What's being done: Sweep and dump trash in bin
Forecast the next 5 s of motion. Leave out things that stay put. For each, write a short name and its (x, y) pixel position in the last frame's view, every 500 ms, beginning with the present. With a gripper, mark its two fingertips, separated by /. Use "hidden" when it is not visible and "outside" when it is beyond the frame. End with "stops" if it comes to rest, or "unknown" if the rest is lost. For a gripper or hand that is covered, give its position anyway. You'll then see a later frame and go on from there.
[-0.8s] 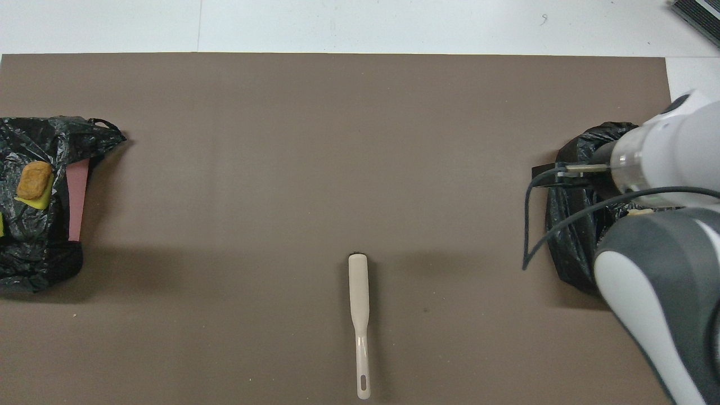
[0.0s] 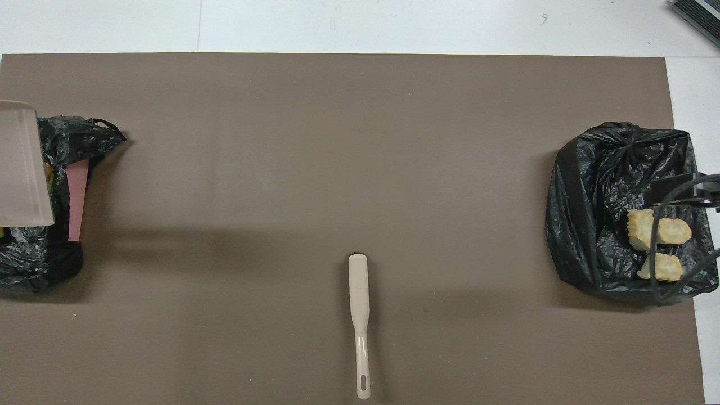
beige plastic dustpan: (9, 165) (70, 148) (150, 132) (222, 135) (279, 148) (321, 160) (334, 161) (340, 156) stops
robot's left gripper: outside outside (105, 187)/(88, 179) (208, 199)/(190, 195) (276, 217)/(259, 214) (311, 212)/(296, 209) (332, 207)/(318, 205) (341, 185)/(302, 184) (267, 144)/(222, 151) (190, 133)/(142, 136) (125, 140)/(71, 140)
robot's right gripper: (715, 203)/(647, 199) outside/(666, 199) outside/(675, 198) outside/(669, 196) (719, 198)/(652, 194) stops

